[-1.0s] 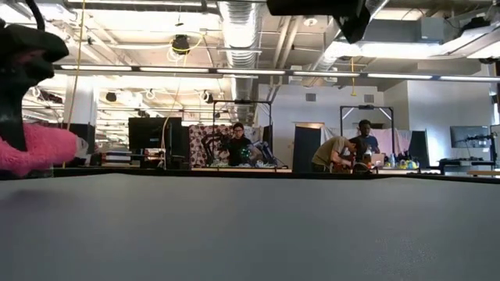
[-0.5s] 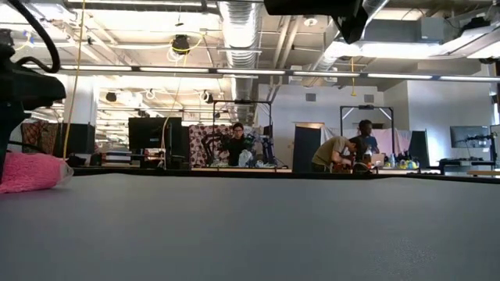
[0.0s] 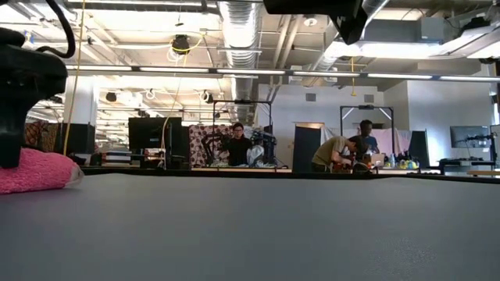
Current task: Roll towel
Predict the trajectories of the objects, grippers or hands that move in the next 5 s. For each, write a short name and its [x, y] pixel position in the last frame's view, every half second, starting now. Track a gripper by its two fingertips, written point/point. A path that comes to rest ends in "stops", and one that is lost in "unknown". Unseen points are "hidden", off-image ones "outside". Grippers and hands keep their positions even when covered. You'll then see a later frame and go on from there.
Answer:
left gripper: [9, 167]/[14, 165] [7, 168]/[11, 165] [4, 169]/[8, 166] [2, 170]/[6, 166] outside outside outside [106, 2]/[105, 0] [112, 28]/[111, 25] [119, 53]/[118, 49] [120, 56]/[119, 52]
right gripper: [267, 10]/[264, 3] [261, 12]/[258, 5] [255, 14]/[252, 7] [251, 16]/[248, 9] outside outside [283, 20]/[282, 15] [336, 47]/[335, 42] [357, 64]/[357, 60] [368, 77]/[369, 73] [368, 83]/[368, 79]

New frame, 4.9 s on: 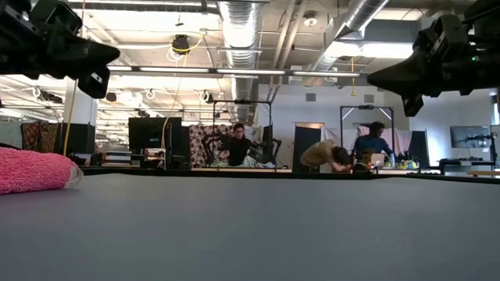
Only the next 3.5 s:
left gripper: [120, 55]/[119, 51] [121, 60]/[120, 56] [122, 66]/[121, 62] [123, 71]/[122, 67] stops
right gripper: [367, 80]/[368, 76] [370, 95]/[371, 91] [372, 110]/[373, 106] [375, 124]/[376, 120] stops

